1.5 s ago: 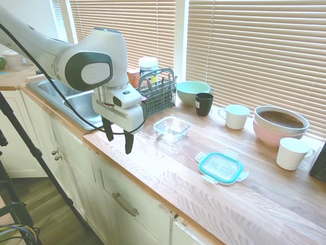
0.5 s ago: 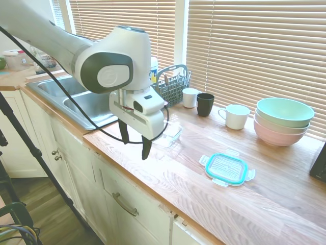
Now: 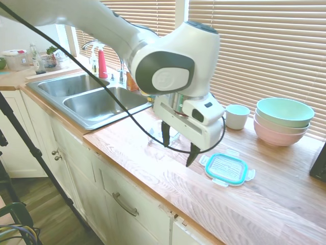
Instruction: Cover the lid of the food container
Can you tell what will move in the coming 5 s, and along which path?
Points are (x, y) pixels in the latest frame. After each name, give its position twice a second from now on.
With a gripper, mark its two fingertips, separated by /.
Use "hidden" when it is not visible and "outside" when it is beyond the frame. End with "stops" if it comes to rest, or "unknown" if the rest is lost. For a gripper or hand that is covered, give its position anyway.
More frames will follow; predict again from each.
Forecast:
clear lid with teal rim: (226, 169) (226, 169) (226, 169) (226, 169) (226, 169) (226, 169) (226, 169) (225, 169) (222, 168) (219, 166) (214, 165)
gripper: (182, 160)/(163, 144) (215, 171)/(195, 154) (243, 176)/(220, 159) (257, 178)/(233, 161) (258, 175)/(236, 159) (256, 174)/(234, 158) (253, 174)/(232, 158) (252, 173)/(231, 157) (250, 172)/(230, 157) (247, 174)/(229, 160) (241, 173)/(232, 165)

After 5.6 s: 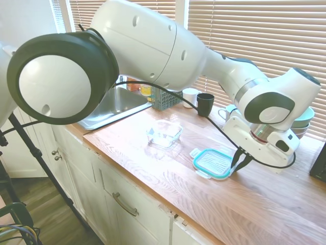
clear lid with teal rim: (213, 163) (213, 157) (208, 150) (206, 142) (194, 132) (183, 122) (181, 119) (179, 117) (182, 116) stops
gripper: (234, 168)/(234, 168) (234, 158)/(234, 158) (226, 142)/(226, 142) (214, 125)/(214, 125) (197, 106)/(197, 106) (185, 100)/(185, 100) (182, 97)/(182, 97) (182, 95)/(182, 95) (183, 94)/(183, 94) (187, 97)/(187, 97) (186, 97)/(186, 97)

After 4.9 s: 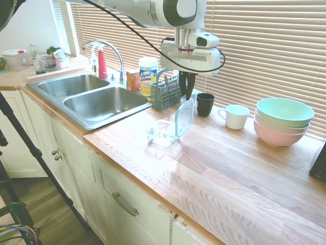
clear lid with teal rim: (184, 117) (182, 117) (178, 117) (172, 121) (166, 124) (162, 126) stops
gripper: (187, 98)/(187, 98) (183, 97)/(183, 97) (175, 97)/(175, 97) (164, 102)/(164, 102) (155, 108)/(155, 108) (150, 112)/(150, 112) (148, 116)/(148, 116) (151, 119)/(151, 119) (151, 119)/(151, 119) (149, 118)/(149, 118) (151, 119)/(145, 118)

